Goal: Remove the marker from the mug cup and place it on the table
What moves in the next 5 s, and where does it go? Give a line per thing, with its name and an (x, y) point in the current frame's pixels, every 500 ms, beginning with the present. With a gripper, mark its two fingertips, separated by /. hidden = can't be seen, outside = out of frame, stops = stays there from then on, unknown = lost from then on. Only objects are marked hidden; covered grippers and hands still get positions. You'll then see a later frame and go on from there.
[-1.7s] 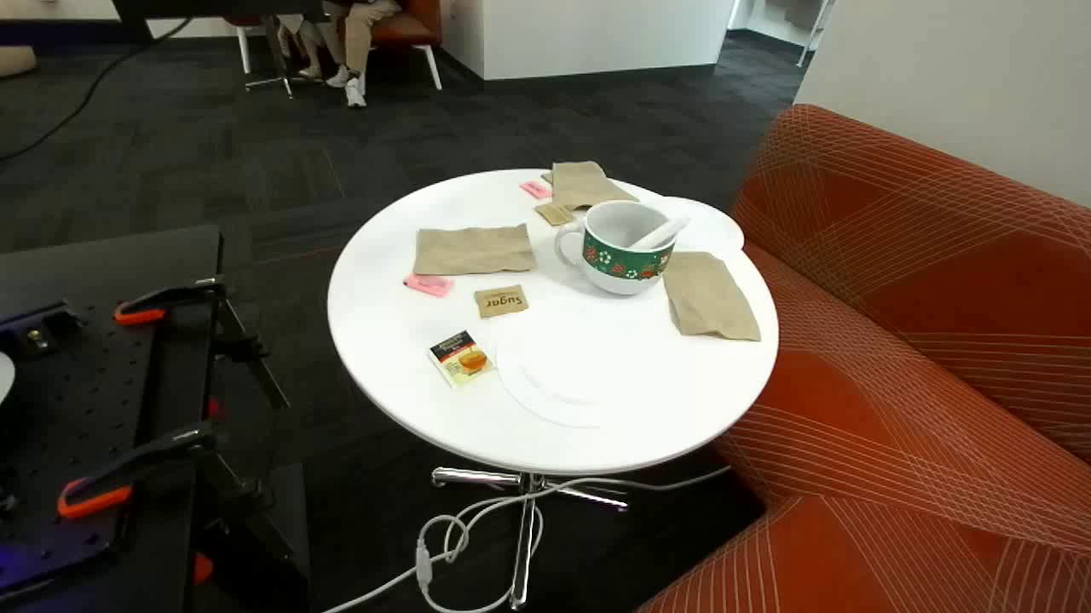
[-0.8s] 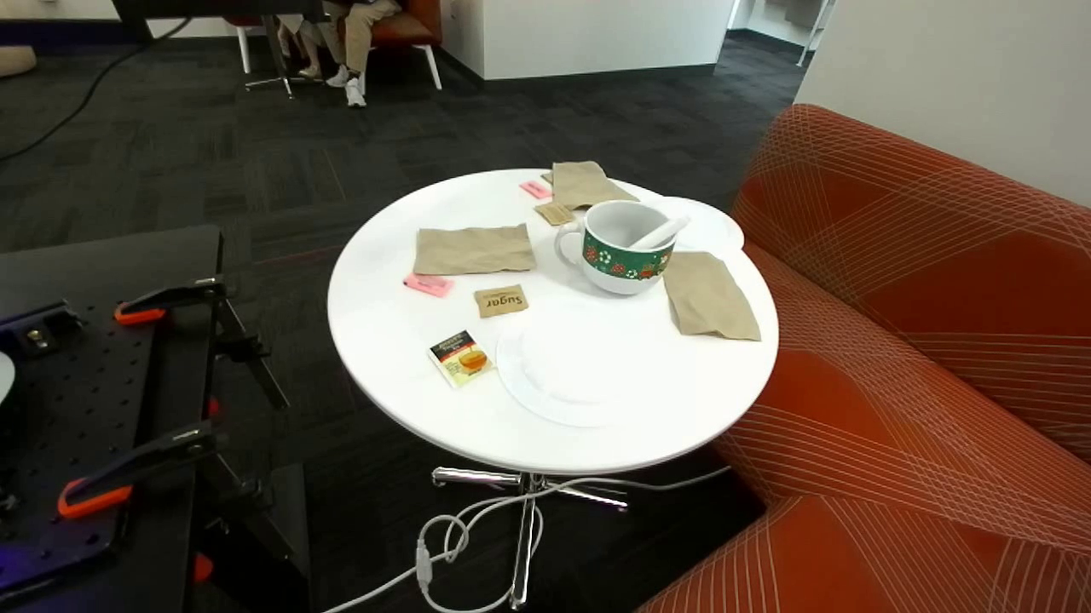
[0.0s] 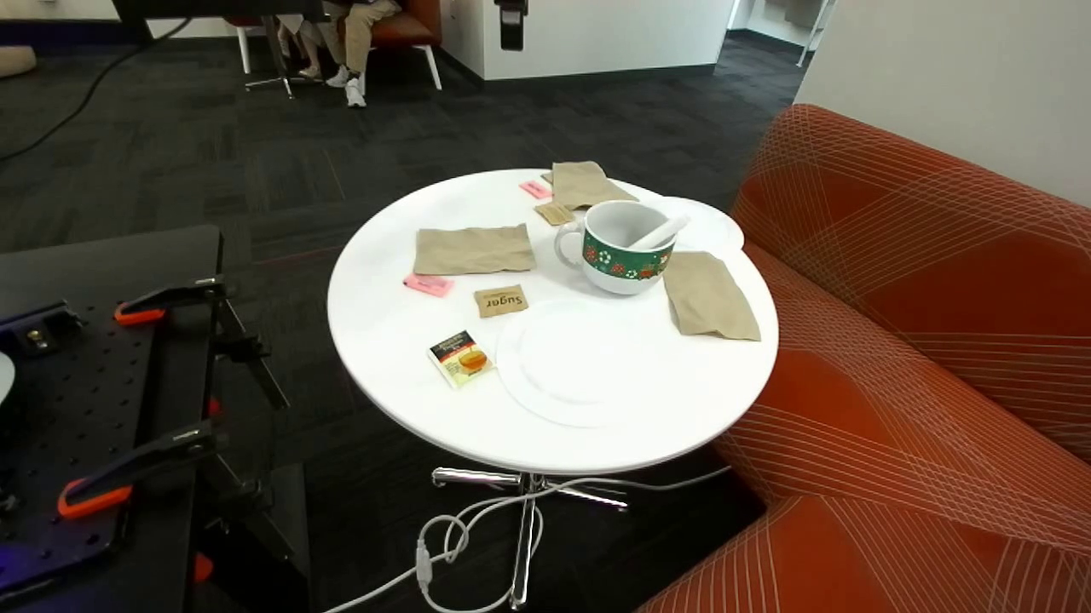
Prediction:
gripper: (515, 47)/(519, 14) (577, 141)/(577, 106) (580, 154)/(579, 120) (585, 163)/(583, 129) (622, 187)/(616, 152) (644, 213)/(636, 177) (631, 237)/(624, 202) (625, 251)/(618, 214) (632, 256)/(625, 218) (640, 256)/(634, 228) (639, 248)/(637, 239)

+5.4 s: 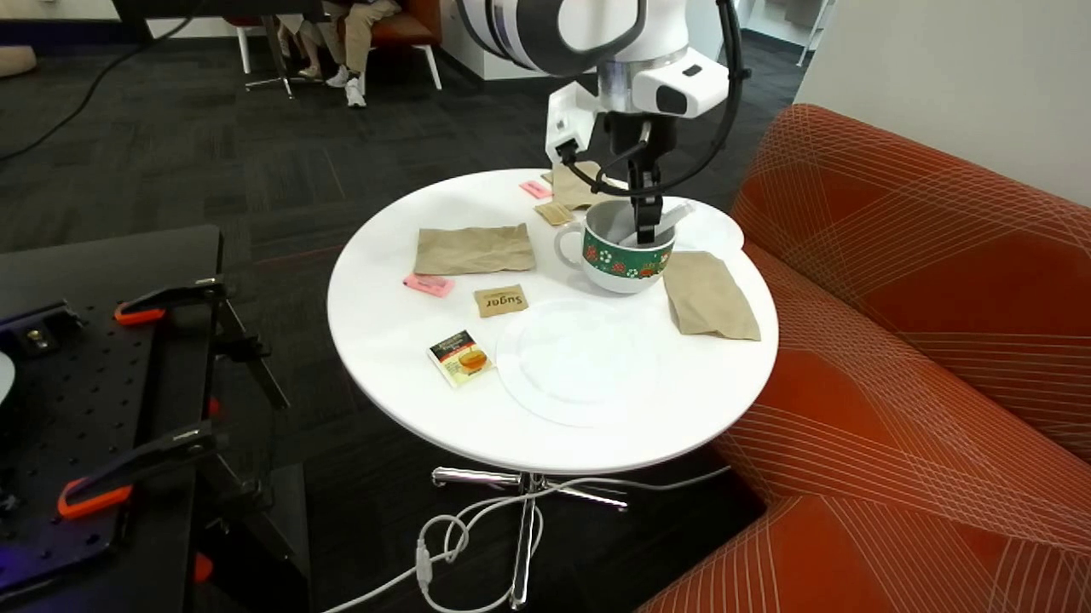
white marker with black cap: (644, 235) (649, 185) (654, 134) (575, 77) (490, 80) (465, 126) (470, 156) (487, 173) (506, 189) (505, 196) (491, 192)
gripper: (646, 241)/(644, 232) (667, 202)/(664, 194) (659, 148)/(657, 139) (586, 79)/(583, 71) (482, 81)/(479, 72) (458, 143)/(453, 134) (473, 161)/(467, 154) (490, 177)/(483, 171) (511, 194)/(504, 188) (534, 194)/(512, 180) (550, 185)/(515, 163)

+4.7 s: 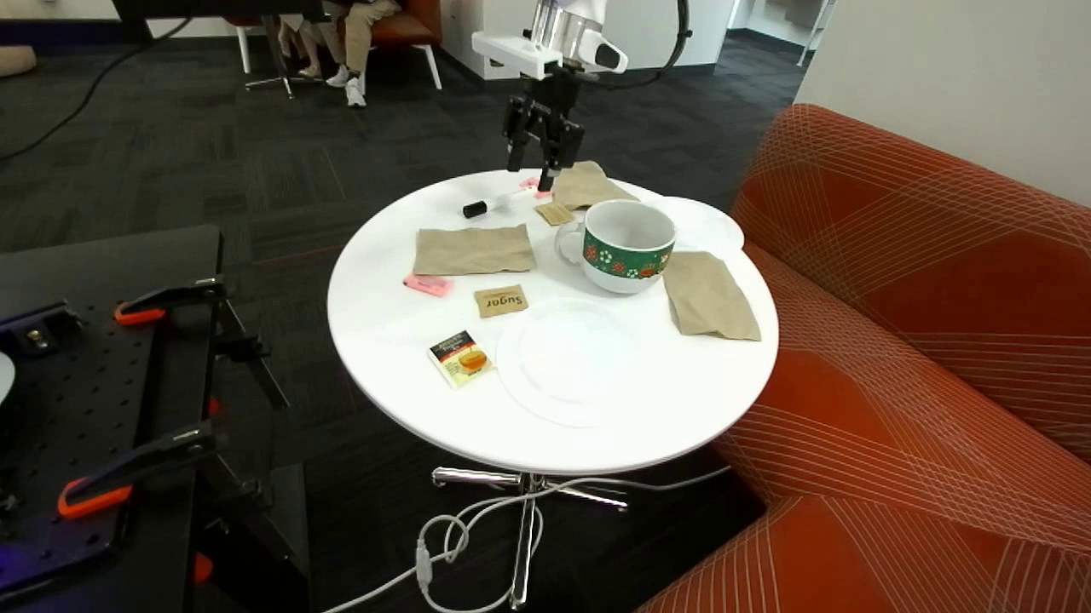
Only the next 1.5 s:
white marker with black cap: (501, 198) (485, 190) (475, 180) (472, 177)

